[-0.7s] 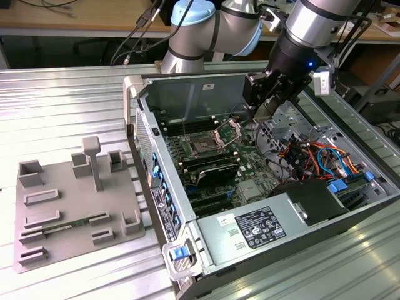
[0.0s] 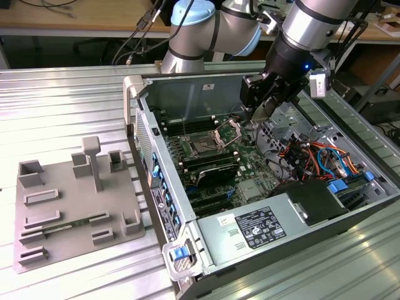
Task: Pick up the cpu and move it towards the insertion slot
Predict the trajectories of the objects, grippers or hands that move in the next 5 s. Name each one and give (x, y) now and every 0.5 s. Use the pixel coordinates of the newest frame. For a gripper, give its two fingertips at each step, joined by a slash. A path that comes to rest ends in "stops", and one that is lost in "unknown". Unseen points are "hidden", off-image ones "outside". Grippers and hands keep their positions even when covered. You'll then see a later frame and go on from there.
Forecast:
square grey CPU: (259, 114) (258, 115) (257, 116) (257, 117) (256, 118) (255, 119) (254, 119) stops
gripper: (265, 114)/(248, 117) (264, 115)/(247, 118) (264, 116)/(247, 118) (263, 116)/(246, 119) (262, 117)/(245, 120) (262, 118)/(245, 120) (261, 118)/(244, 121) (260, 119)/(244, 122) stops

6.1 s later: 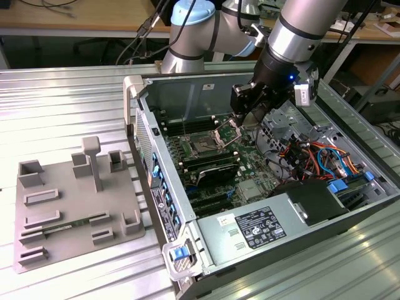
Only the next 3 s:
square grey CPU: (249, 119) (247, 117) (246, 116) (244, 114) (242, 113) (240, 112) (239, 111)
gripper: (256, 120)/(239, 123) (253, 117)/(237, 120) (251, 116)/(235, 118) (250, 115)/(234, 118) (249, 115)/(233, 117) (247, 114)/(230, 116) (245, 112)/(228, 114)

